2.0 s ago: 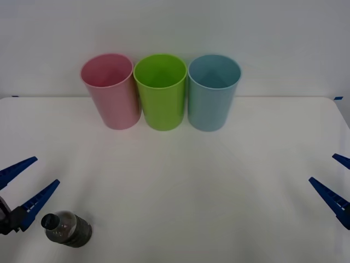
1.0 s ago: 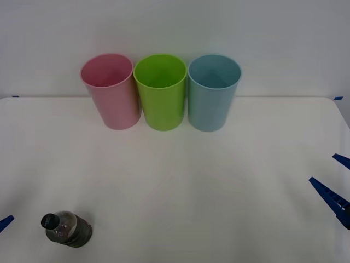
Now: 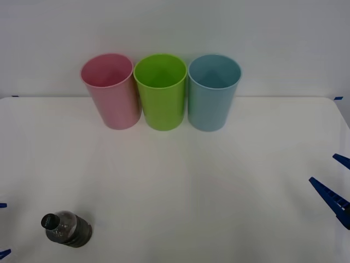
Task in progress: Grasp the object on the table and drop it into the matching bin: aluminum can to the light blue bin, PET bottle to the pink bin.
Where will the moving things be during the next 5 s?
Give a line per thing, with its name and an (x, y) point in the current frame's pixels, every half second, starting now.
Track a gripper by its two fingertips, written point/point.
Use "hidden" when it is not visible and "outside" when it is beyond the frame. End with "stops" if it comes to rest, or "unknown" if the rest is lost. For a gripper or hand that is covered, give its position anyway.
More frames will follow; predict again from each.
PET bottle with black cap: (68, 229) (68, 229) (68, 229) (68, 229) (68, 229) (68, 228) (67, 224) (62, 218) (54, 212) (42, 193) (28, 167)
robot's left gripper: (9, 250)/(5, 208) (23, 251)/(20, 209) (40, 248)/(37, 208) (56, 247)/(53, 208) (73, 243)/(69, 204) (77, 242)/(74, 204) (76, 233)/(74, 211) (76, 224)/(75, 217) (68, 217)/(66, 210) (39, 200)/(36, 194) (32, 171)/(28, 167)

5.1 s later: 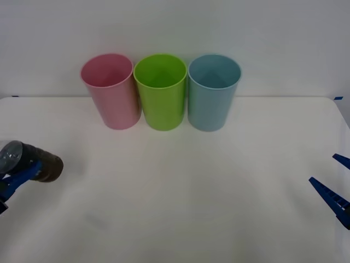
PET bottle with black cap: (25, 161) (30, 111) (46, 70) (61, 45) (73, 32) (83, 27) (86, 28) (112, 102) (112, 97) stops
robot's left gripper: (36, 158)/(31, 155) (42, 108)/(36, 106) (57, 65)/(52, 65) (73, 44)/(67, 43) (84, 31)/(78, 30) (93, 29)/(87, 28) (100, 30)/(84, 28) (107, 34)/(80, 30) (89, 47)/(64, 44) (60, 79)/(34, 73) (37, 120)/(12, 107)

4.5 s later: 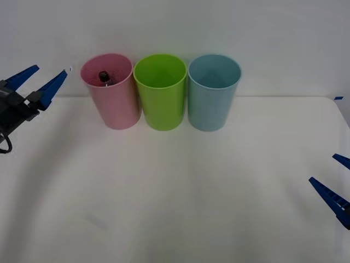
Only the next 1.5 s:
robot's left gripper: (61, 76)/(36, 70) (38, 118)/(14, 105) (21, 158)/outside (10, 184)/outside

